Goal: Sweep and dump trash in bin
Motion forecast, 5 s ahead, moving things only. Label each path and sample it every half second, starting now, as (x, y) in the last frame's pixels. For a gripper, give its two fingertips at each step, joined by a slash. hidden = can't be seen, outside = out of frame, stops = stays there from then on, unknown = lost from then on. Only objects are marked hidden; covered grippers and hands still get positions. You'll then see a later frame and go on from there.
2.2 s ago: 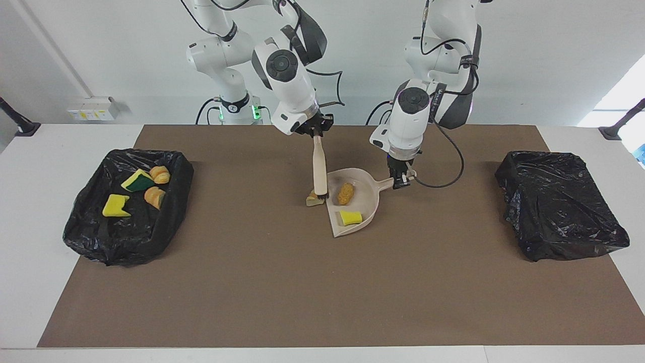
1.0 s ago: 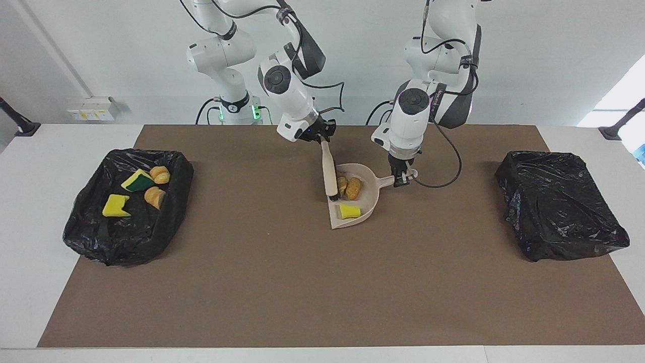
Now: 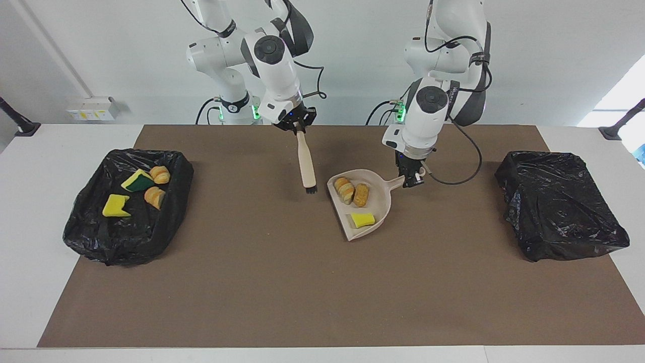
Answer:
beige hand brush: (306, 160) (329, 151) (338, 150) stops
beige dustpan: (362, 202) (402, 195) (444, 189) (504, 171) (556, 161) (595, 164) (601, 177) (607, 184) (612, 189) (618, 191) (620, 190)
small croissant: (344, 190) (378, 184) (417, 181) (477, 164) (526, 155) (563, 159) (564, 169) (546, 181) (537, 186) stops
brown oval bread roll: (361, 195) (399, 187) (440, 182) (500, 165) (550, 155) (588, 158) (588, 174) (571, 187) (562, 192) (557, 189) (557, 189)
yellow sponge piece: (363, 219) (409, 213) (455, 208) (517, 190) (570, 179) (608, 182) (607, 197) (604, 204) (602, 210) (600, 213) (594, 214)
robot's left gripper: (401, 180)/(406, 187) (436, 164)/(442, 170) (473, 153)/(481, 160) (533, 137)/(542, 143) (583, 121)/(593, 127) (633, 124)/(644, 130) outside outside outside outside outside
robot's right gripper: (297, 133)/(304, 132) (322, 127)/(329, 126) (333, 129)/(339, 129) (331, 130)/(344, 130) (314, 119)/(340, 120) (280, 117)/(310, 114) (228, 126)/(261, 119) (183, 134)/(218, 130) (160, 139)/(196, 137) (159, 136)/(194, 137) (155, 137)/(190, 138)

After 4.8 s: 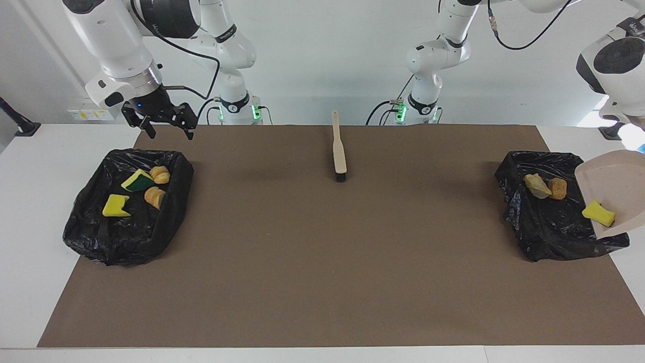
beige dustpan: (620, 191) (617, 191) (610, 192) (595, 185) (557, 186) (525, 200) (444, 216) (377, 234) (355, 241) (344, 240) (343, 242)
yellow sponge piece: (599, 214) (584, 216) (570, 219) (570, 219) hidden hidden (570, 219) stops
robot's left gripper: outside outside outside outside (604, 139)/(616, 146) (539, 146)/(552, 149) (445, 163)/(456, 166) (377, 186)/(387, 188) (354, 196)/(363, 197) (342, 196)/(351, 197) (342, 200)/(351, 201)

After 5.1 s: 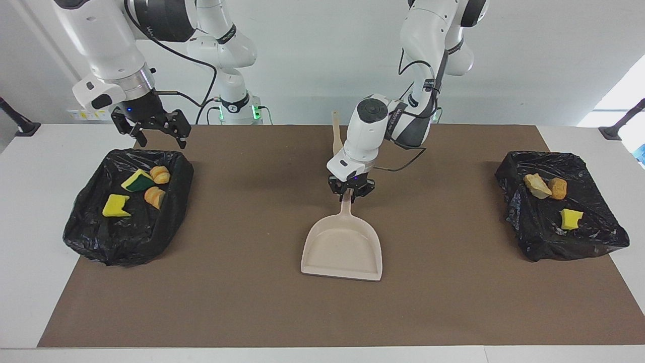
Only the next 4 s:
robot's left gripper: (341, 201)/(351, 202) (338, 196)/(365, 199) (369, 188)/(399, 188) (411, 170)/(441, 169) (445, 167)/(474, 164) (472, 155)/(502, 154) (490, 143)/(523, 142) (503, 118)/(540, 118) (503, 115)/(539, 115)

